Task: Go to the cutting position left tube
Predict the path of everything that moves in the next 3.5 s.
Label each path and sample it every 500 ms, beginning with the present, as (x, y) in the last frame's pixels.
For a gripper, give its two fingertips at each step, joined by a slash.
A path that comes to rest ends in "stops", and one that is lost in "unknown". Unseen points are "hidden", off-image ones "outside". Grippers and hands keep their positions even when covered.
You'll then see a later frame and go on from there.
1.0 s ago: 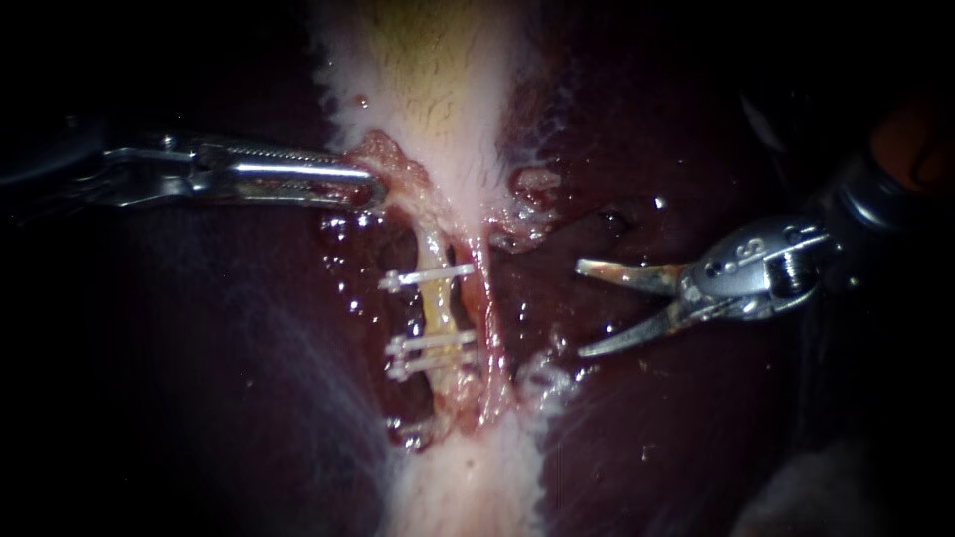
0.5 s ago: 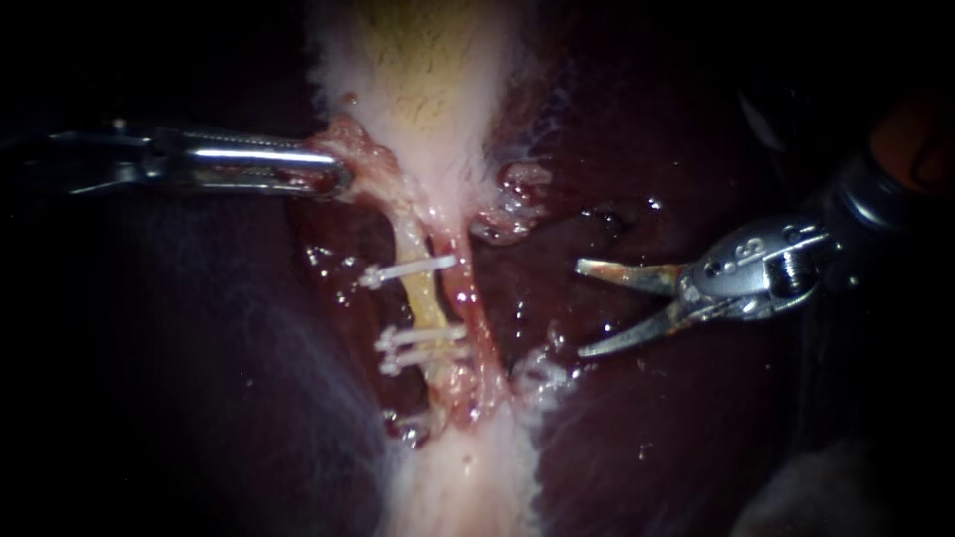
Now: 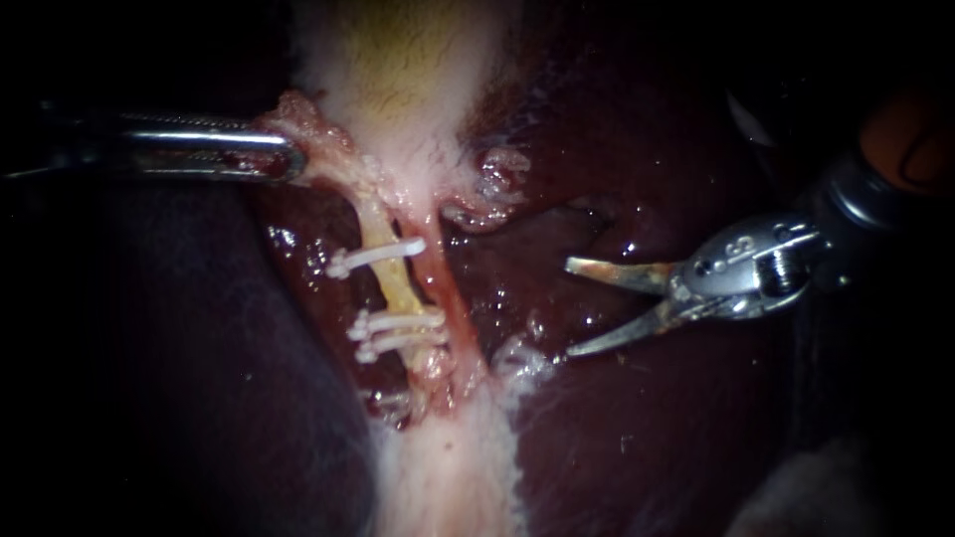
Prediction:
yellowish duct with white clips: (395, 292) (398, 296) (398, 298) (396, 299) (383, 302) (371, 303) (361, 303) (352, 311)
pale yellow-pink gallbladder: (400, 85) (401, 88) (401, 89) (401, 90) (400, 91) (399, 92) (395, 94) (390, 102)
right gripper: (567, 264)/(567, 354) (457, 277)/(455, 361) (417, 274)/(404, 357) (389, 273)/(370, 354) (350, 294)/(357, 372) (304, 293)/(311, 367) (281, 286)/(279, 353) (262, 296)/(257, 366)

